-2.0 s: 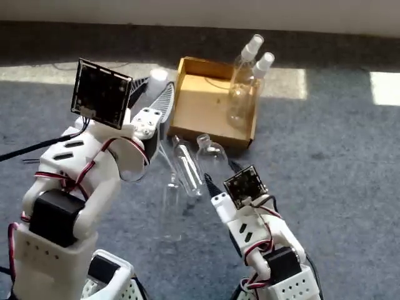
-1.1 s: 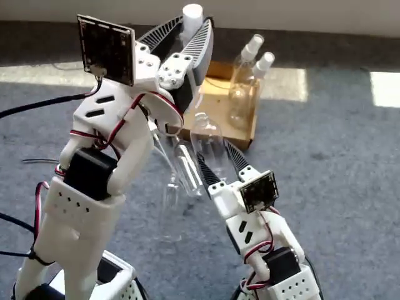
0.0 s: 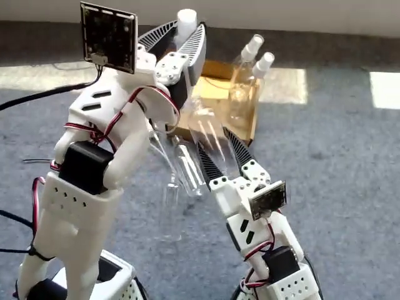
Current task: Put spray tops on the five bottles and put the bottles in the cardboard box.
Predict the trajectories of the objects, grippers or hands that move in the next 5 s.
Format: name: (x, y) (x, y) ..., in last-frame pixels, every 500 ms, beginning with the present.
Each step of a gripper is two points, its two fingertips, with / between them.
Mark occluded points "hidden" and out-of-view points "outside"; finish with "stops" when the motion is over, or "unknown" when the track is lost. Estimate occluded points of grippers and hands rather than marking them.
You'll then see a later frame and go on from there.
white spray top: (186, 34) (188, 36) (138, 68) (142, 131) (139, 160) stops
clear plastic bottle: (212, 139) (223, 133) (286, 137) (319, 156) hidden (336, 159) hidden hidden hidden hidden hidden
left gripper: (177, 21)/(203, 24) (181, 24)/(204, 27) (130, 56)/(151, 58) (134, 115)/(152, 117) (133, 142)/(151, 145) (134, 143)/(152, 146) stops
right gripper: (198, 142)/(224, 127) (209, 133)/(236, 121) (271, 131)/(296, 130) (310, 138)/(334, 142) (326, 159)/(349, 163) (326, 153)/(348, 157) (325, 144)/(345, 149) (319, 152)/(338, 158) (323, 154)/(342, 159) (329, 164)/(348, 170) (326, 198)/(346, 204)

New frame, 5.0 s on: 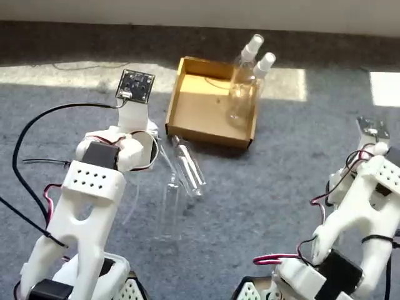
white spray top: (139, 163) (139, 163) (139, 164) (139, 164) (139, 164) (137, 116) (157, 89) (182, 70) (207, 51) (211, 53) (212, 59)
clear plastic bottle: hidden hidden hidden hidden hidden hidden hidden hidden (209, 164) (215, 161) (217, 161)
left gripper: (134, 145)/(152, 148) (134, 145)/(152, 148) (135, 147)/(152, 150) (135, 147)/(152, 150) (135, 147)/(152, 150) (130, 102)/(150, 105) (149, 75)/(171, 78) (175, 55)/(197, 59) (200, 35)/(224, 39) (203, 37)/(226, 41) (204, 43)/(227, 47)
right gripper: (327, 197)/(347, 204) (319, 204)/(339, 211) (316, 204)/(336, 211) (319, 200)/(338, 207) (323, 174)/(344, 181) (281, 126)/(306, 127) (248, 126)/(273, 121) (220, 140)/(245, 130) (192, 154)/(216, 138) (194, 150)/(220, 138) (195, 150)/(222, 137)

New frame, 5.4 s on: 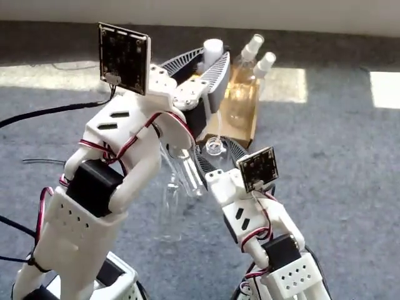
white spray top: (213, 63) (216, 90) (210, 126) (211, 138) (212, 143) (229, 123) (250, 98) (255, 85) (256, 79) (251, 88) (252, 89)
clear plastic bottle: (217, 161) (217, 161) (217, 161) (217, 161) (217, 161) (233, 144) (254, 123) (253, 113) (249, 109) (246, 115) (247, 116)
left gripper: (204, 48)/(228, 52) (210, 77)/(231, 81) (203, 115)/(224, 122) (202, 112)/(227, 123) (191, 109)/(214, 120) (159, 120)/(183, 127) (122, 133)/(148, 136) (115, 141)/(139, 143) (114, 146)/(137, 149) stops
right gripper: (196, 149)/(224, 137) (197, 151)/(221, 136) (196, 151)/(221, 137) (197, 151)/(222, 137) (197, 151)/(221, 136) (213, 126)/(239, 115) (234, 94)/(261, 88) (238, 85)/(264, 82) (239, 83)/(264, 84) (236, 92)/(260, 94) (236, 92)/(261, 94)

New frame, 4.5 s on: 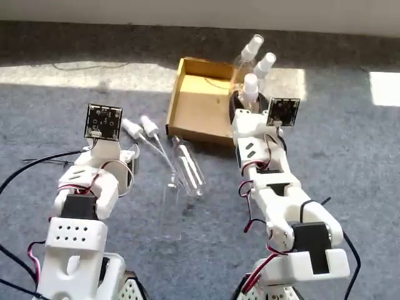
white spray top: (251, 88) (252, 89) (244, 91) (244, 91) (249, 90) (248, 94) (247, 98) hidden hidden (246, 101) (246, 101)
clear plastic bottle: (246, 115) (247, 116) (244, 118) (244, 118) (244, 117) (243, 119) (242, 121) stops
clear plastic bottle: (246, 99) (247, 99) (248, 98) (248, 98) (248, 98) (238, 102) (228, 106) stops
white spray top: (264, 66) (266, 66) (266, 66) (266, 66) (266, 66) (270, 82) (274, 99) hidden hidden (274, 102) (274, 102)
left gripper: (114, 146)/(137, 149) (114, 146)/(137, 149) (114, 146)/(137, 149) (114, 146)/(137, 149) (114, 146)/(137, 149) (114, 146)/(137, 149) (114, 146)/(137, 149) (114, 146)/(137, 149) (118, 143)/(140, 146) (136, 125)/(156, 134) (189, 89)/(209, 105)
right gripper: (236, 92)/(260, 94) (236, 92)/(261, 94) (231, 94)/(255, 92) (231, 94)/(255, 92) (233, 94)/(261, 91) (233, 88)/(262, 86) (234, 82)/(262, 80) (237, 67)/(267, 66) (251, 55)/(282, 56) (299, 67)/(329, 71) (302, 133)/(331, 138)

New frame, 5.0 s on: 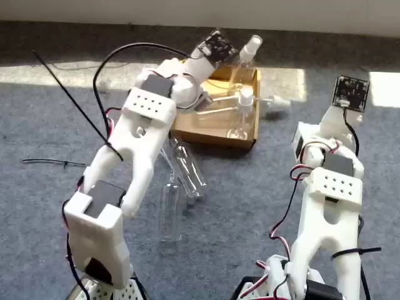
clear plastic bottle: (226, 106) (227, 104) (227, 102) (227, 100) (228, 102) (229, 104) (231, 104) (233, 103) (234, 103) (234, 98) (233, 93)
white spray top: (274, 102) (275, 103) (274, 98) (274, 93) (272, 90) (271, 86) (269, 81) (268, 75) (266, 70) (268, 76) (271, 82)
left gripper: (189, 89)/(209, 105) (212, 97)/(227, 116) (213, 95)/(227, 115) (215, 94)/(227, 115) (216, 96)/(228, 115) (217, 97)/(229, 116) (217, 100)/(229, 118) (217, 102)/(229, 120) (217, 104)/(229, 121) (218, 96)/(229, 115) (218, 87)/(229, 108)
right gripper: (302, 133)/(331, 138) (294, 156)/(321, 163) stops

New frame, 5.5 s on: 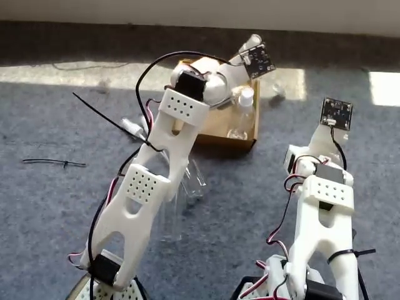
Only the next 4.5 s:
clear plastic bottle: (233, 88) (240, 61) (224, 54) (143, 49) (190, 150) (231, 190) (241, 206) (243, 215) stops
white spray top: (274, 88) (291, 58) (286, 105) (289, 109) stops
left gripper: (219, 79)/(229, 102) (222, 58)/(234, 83) (211, 50)/(226, 75) (123, 56)/(155, 71) (173, 148)/(195, 166) (217, 186)/(234, 204) (228, 176)/(247, 195) (198, 153)/(221, 171) (121, 153)/(149, 161) (114, 160)/(143, 167)
right gripper: (294, 156)/(321, 163) (294, 156)/(321, 163) (294, 156)/(321, 163) (297, 159)/(324, 166) (307, 181)/(333, 185) (308, 188)/(334, 191) (316, 182)/(342, 187) (321, 155)/(347, 161) (304, 114)/(329, 123) (291, 99)/(310, 117)

